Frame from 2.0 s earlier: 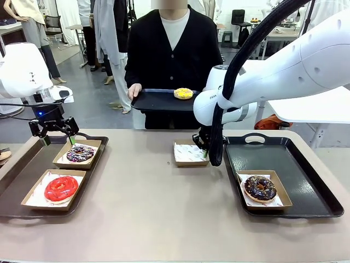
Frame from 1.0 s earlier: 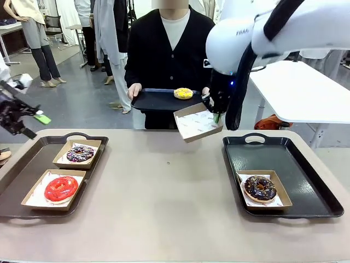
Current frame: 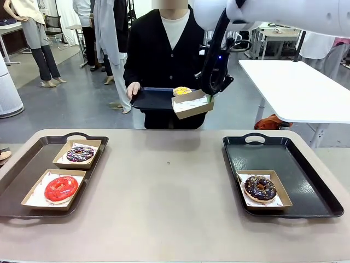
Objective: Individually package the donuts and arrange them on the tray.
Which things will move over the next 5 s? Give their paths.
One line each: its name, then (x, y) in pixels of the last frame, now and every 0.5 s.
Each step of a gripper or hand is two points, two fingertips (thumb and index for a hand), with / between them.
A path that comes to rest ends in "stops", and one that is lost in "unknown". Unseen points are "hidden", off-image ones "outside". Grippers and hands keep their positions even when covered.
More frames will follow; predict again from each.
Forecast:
paper-lined cardboard box: (192, 104) (189, 107) (188, 107) (188, 107) (188, 107) (188, 108) (188, 108) (188, 108) (188, 109) (211, 113) (239, 123)
yellow sprinkled donut: (182, 92) (182, 93) (182, 94) (183, 94) (183, 96) (184, 101) (185, 107) (185, 107) (185, 107) (207, 112) (233, 122)
small black serving tray: (168, 99) (168, 99) (169, 101) (170, 102) (170, 102) (170, 102) (169, 103) (164, 104) (160, 105) (162, 105) (175, 103)
hand on the left: (135, 94)/(130, 99) (142, 90)/(140, 100) (164, 93)/(168, 97) (180, 95)/(190, 94) (176, 101)/(186, 100) (173, 108)/(184, 107) (160, 105)/(165, 106) (133, 95)/(128, 100) (125, 101)/(121, 105) (127, 101)/(123, 106) (140, 101)/(137, 106)
hand on the right: outside outside outside outside outside outside outside outside outside (198, 99)/(202, 104) (209, 97)/(213, 101)
robot's right gripper: (210, 103)/(210, 103) (205, 106)/(204, 106) (205, 107)/(204, 107) (205, 107)/(204, 107) (205, 107)/(204, 107) (205, 107)/(204, 107) (205, 107)/(204, 107) (205, 107)/(204, 107) (205, 107)/(204, 107) (227, 109)/(227, 109) (259, 123)/(258, 123)

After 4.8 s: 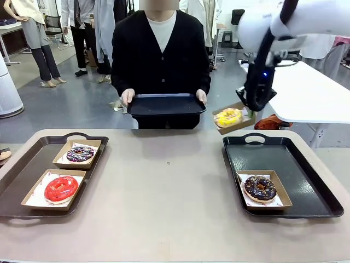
paper-lined cardboard box: (234, 118) (246, 130) (247, 137) (247, 137) (247, 137) (250, 143) (250, 148) (248, 151) (248, 153) stops
yellow sprinkled donut: (228, 117) (241, 130) (242, 137) (242, 137) (242, 137) (245, 143) (245, 148) (243, 151) (243, 154) stops
small black serving tray: (166, 105) (190, 100) (218, 94) (241, 89) (265, 87) (281, 93) (291, 97) (295, 99) stops
hand on the left: (130, 101)/(126, 106) (155, 100)/(153, 106) (188, 96)/(191, 102) (225, 95)/(227, 99) (265, 94)/(266, 99) outside outside outside outside outside outside
hand on the right: (201, 100)/(205, 104) (221, 93)/(225, 96) (236, 84)/(242, 87) (244, 77)/(251, 77) (256, 73)/(262, 73) outside outside outside outside outside outside
robot's right gripper: (250, 116)/(250, 116) (262, 131)/(262, 131) (264, 138)/(263, 138) (264, 138)/(263, 138) (264, 138)/(263, 138) (266, 142)/(265, 142) (268, 151)/(267, 151) (264, 153)/(263, 153) (273, 152)/(254, 150) stops

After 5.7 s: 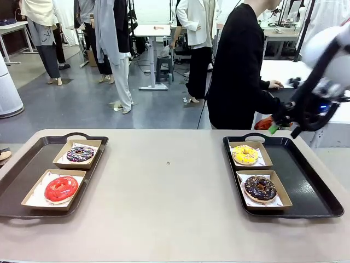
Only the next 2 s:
robot's right gripper: (293, 138)/(272, 132) (330, 137)/(324, 120) (340, 138)/(343, 115) stops

